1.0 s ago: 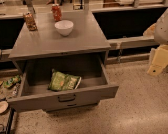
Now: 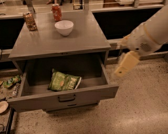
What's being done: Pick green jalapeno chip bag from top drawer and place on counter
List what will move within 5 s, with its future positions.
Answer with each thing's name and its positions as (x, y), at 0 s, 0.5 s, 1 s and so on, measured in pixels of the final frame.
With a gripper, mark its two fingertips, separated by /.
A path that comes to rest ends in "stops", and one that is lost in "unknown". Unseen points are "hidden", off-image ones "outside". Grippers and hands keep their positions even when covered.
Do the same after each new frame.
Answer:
green jalapeno chip bag: (64, 81) (64, 81) (64, 81) (64, 81) (64, 81) (64, 81) (64, 81) (64, 81) (62, 85) (60, 83) (59, 78)
robot gripper: (115, 77)/(123, 54) (78, 75)/(87, 57) (70, 76)/(79, 60) (68, 77)/(77, 62) (63, 79)/(72, 66) (59, 81)/(67, 69) (57, 84)/(65, 72) (54, 87)/(63, 75) (56, 88)/(61, 80) (55, 84)/(58, 80) (55, 75)/(57, 72)

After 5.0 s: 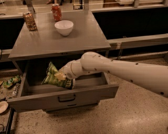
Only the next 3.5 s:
green jalapeno chip bag: (59, 78) (58, 66) (62, 55) (69, 46) (76, 37) (76, 40) stops
robot gripper: (55, 75)/(57, 72) (55, 63)/(58, 59) (59, 52)/(62, 49) (65, 42)/(68, 39) (71, 32)/(74, 29) (71, 37)/(78, 28) (74, 36)/(85, 26) (78, 33)/(90, 24)

